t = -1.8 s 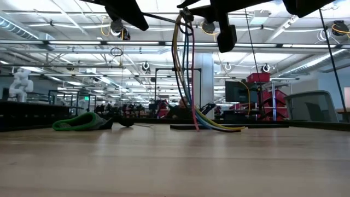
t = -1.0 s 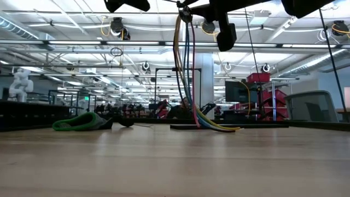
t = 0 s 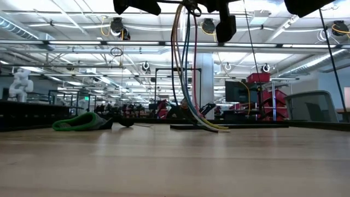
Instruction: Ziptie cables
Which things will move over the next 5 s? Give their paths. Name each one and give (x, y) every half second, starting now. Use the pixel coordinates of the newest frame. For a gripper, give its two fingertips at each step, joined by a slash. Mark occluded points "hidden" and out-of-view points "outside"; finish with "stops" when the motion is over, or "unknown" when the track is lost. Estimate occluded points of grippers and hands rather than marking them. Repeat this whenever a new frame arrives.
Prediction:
bundle of multicolored cables: (187, 72) (189, 69) (192, 66) (195, 62) (193, 62) (186, 70) (186, 71) (184, 72) (183, 71) (176, 71) (174, 70)
black zip tie: (167, 2) (182, 2) (182, 4) (159, 10) (159, 9) (156, 5) (146, 5) (144, 5) (144, 6) (142, 7) (143, 4)
robot's left gripper: (160, 14)/(160, 14) outside (153, 20)/(153, 20) (151, 21)/(151, 21) (150, 20)/(150, 20) (155, 15)/(155, 15) (153, 18)/(153, 18) (153, 19)/(153, 19) stops
robot's right gripper: outside outside outside outside outside (180, 2)/(181, 3) (180, 1)/(181, 2) (179, 2)/(179, 3) (179, 1)/(180, 3) outside/(180, 3) outside

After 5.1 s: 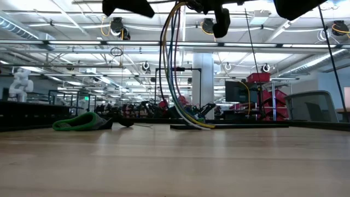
bundle of multicolored cables: (174, 70) (174, 67) (174, 64) (162, 72) (149, 79) (146, 87) (166, 101) (181, 111) (176, 119) (172, 125) (172, 127)
black zip tie: (143, 3) (141, 3) (134, 1) (150, 1) (158, 3) (173, 19) (234, 53) (272, 84) (283, 115) (288, 135) (283, 136)
robot's left gripper: (154, 16)/(154, 16) (153, 9)/(153, 9) (154, 14)/(155, 13) (154, 10)/(156, 8) (158, 24)/(160, 20) (142, 64)/(142, 64) (110, 81)/(107, 83) (102, 58)/(98, 58) (120, 59)/(118, 56) (124, 59)/(121, 55) (124, 60)/(121, 55)
robot's right gripper: outside outside outside outside (171, 2)/(171, 3) (182, 38)/(182, 38) (209, 83)/(209, 83) (207, 92)/(207, 92) (199, 112)/(199, 112) (199, 129)/(204, 133) (193, 125)/(208, 136)

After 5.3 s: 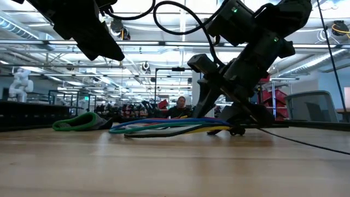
bundle of multicolored cables: (173, 127) (176, 128) (179, 128) (182, 128) (179, 126) (177, 126) stops
black zip tie: (282, 136) (288, 134) (294, 132) (300, 129) (293, 129) (288, 128) (285, 129) (284, 129) (284, 129) (271, 127) (272, 128)
robot's left gripper: (122, 60)/(120, 55) (122, 60)/(119, 55) (118, 58)/(115, 53) (118, 59)/(116, 53) (120, 58)/(119, 55) (116, 55)/(116, 55) (117, 49)/(117, 48) (154, 92)/(154, 92) (143, 102)/(143, 102) (142, 102)/(142, 102) (134, 101)/(134, 100)
robot's right gripper: (194, 125)/(210, 137) (197, 125)/(212, 134) (193, 120)/(208, 130) (201, 122)/(218, 134) (200, 119)/(215, 129) (197, 115)/(211, 124) (186, 112)/(200, 124) (178, 98)/(190, 109) (241, 101)/(255, 104) (234, 128)/(245, 132) (230, 106)/(238, 110)

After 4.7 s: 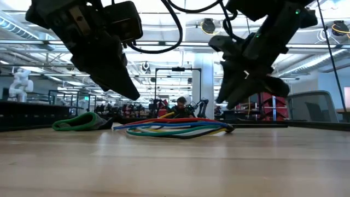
bundle of multicolored cables: (174, 127) (174, 127) (173, 128) (171, 129) (171, 129) (171, 129) (171, 129) (171, 129) (186, 129) stops
black zip tie: (262, 126) (279, 129) (280, 137) (268, 129) (280, 144) (280, 144) (280, 144) (280, 144) (298, 137) (293, 135) (293, 135)
robot's left gripper: (138, 101)/(137, 101) (134, 101)/(134, 100) (136, 101)/(136, 101) (138, 101)/(138, 100) (136, 101)/(136, 101) (130, 99)/(130, 99) (132, 100)/(132, 99) (132, 100)/(132, 100) (129, 102)/(129, 102) (156, 82)/(156, 82) (159, 78)/(159, 78)
robot's right gripper: (219, 103)/(227, 109) (243, 113)/(246, 114) (232, 126)/(232, 126) (217, 115)/(217, 115) (228, 93)/(226, 95) (241, 110)/(229, 106) (237, 132)/(225, 127) (232, 145)/(221, 139) (246, 128)/(245, 128) (226, 57)/(226, 57) (260, 111)/(252, 111)

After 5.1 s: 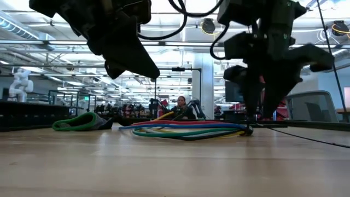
bundle of multicolored cables: (184, 129) (184, 129) (186, 129) (189, 118) (183, 90) (170, 81) (157, 81) (150, 81) (181, 119) (189, 129) (189, 129)
black zip tie: (293, 135) (293, 135) (299, 136) (303, 124) (292, 92) (281, 89) (267, 89) (236, 70) (280, 115) (295, 129) (296, 130)
robot's left gripper: (159, 79)/(159, 78) (159, 81)/(159, 81) (159, 81)/(159, 81) (161, 82)/(161, 81) (203, 28)/(204, 28) (218, 8)/(218, 8) (212, 26)/(212, 26) (207, 36)/(207, 36) (203, 39)/(203, 39) (199, 48)/(199, 48) (177, 72)/(177, 71)
robot's right gripper: (262, 117)/(250, 116) (255, 139)/(242, 136) (258, 146)/(256, 146) (270, 115)/(269, 115) (260, 57)/(259, 58) (238, 50)/(238, 50) (225, 47)/(225, 48) (215, 43)/(215, 43) (215, 42)/(215, 42) (251, 67)/(250, 67) (254, 104)/(250, 103)

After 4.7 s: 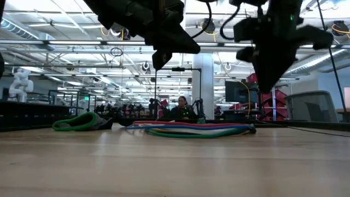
bundle of multicolored cables: (189, 129) (188, 129) (188, 129) (187, 129) (187, 129) (186, 121) (180, 84) (197, 85) (211, 86) (217, 89) (223, 91)
black zip tie: (297, 129) (295, 131) (294, 132) (295, 130) (296, 129) (295, 112) (273, 66) (295, 48) hidden hidden (256, 13)
robot's left gripper: (199, 52)/(199, 52) (173, 75)/(173, 74) (153, 90)/(153, 90) (146, 89)/(146, 89) (139, 81)/(139, 81) (146, 50)/(146, 50) (157, 32)/(158, 32) (164, 19)/(164, 19) (168, 11)/(169, 11) stops
robot's right gripper: (263, 92)/(263, 92) (251, 117)/(242, 114) (258, 131)/(247, 128) (252, 129)/(241, 126) (253, 142)/(249, 141) (246, 114)/(245, 114) (236, 37)/(236, 37) (259, 30)/(259, 30) outside (262, 3)/(262, 3) (256, 10)/(256, 10)

